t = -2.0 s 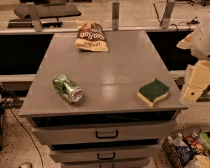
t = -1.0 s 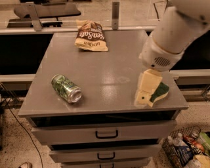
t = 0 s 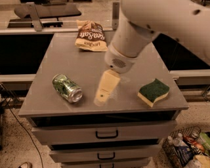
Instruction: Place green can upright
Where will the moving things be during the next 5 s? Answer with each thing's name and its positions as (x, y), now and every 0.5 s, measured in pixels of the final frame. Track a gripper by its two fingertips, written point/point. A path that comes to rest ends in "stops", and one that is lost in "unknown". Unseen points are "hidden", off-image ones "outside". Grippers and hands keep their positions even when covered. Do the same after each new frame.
green can: (68, 88) (67, 88) (67, 88) (68, 88) (68, 88) (69, 85) (70, 81) (70, 73) (70, 66) (63, 62) (54, 57)
robot gripper: (99, 104)/(111, 58) (67, 97)/(86, 56) (48, 96)/(77, 62) (41, 97)/(77, 69) (48, 97)/(80, 73) (58, 93)/(78, 77) (61, 88)/(77, 74) (60, 80)/(74, 67) (58, 71)/(72, 59) (50, 66)/(63, 53) (40, 60)/(53, 48)

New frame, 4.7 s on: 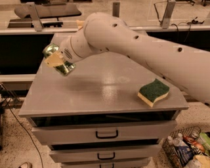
green can: (59, 60) (51, 56) (48, 54) (45, 55) (40, 56) (40, 59) (44, 63) (48, 66) (49, 66) (49, 68) (49, 68)
robot gripper: (46, 63)/(59, 51) (37, 59)/(50, 47) (34, 57)/(48, 46) (31, 57)/(45, 45) (26, 58)/(41, 45) (27, 62)/(41, 48) (31, 65)/(45, 52) (36, 67)/(50, 55) (36, 67)/(51, 55) (36, 76)/(60, 57) (48, 75)/(74, 51)

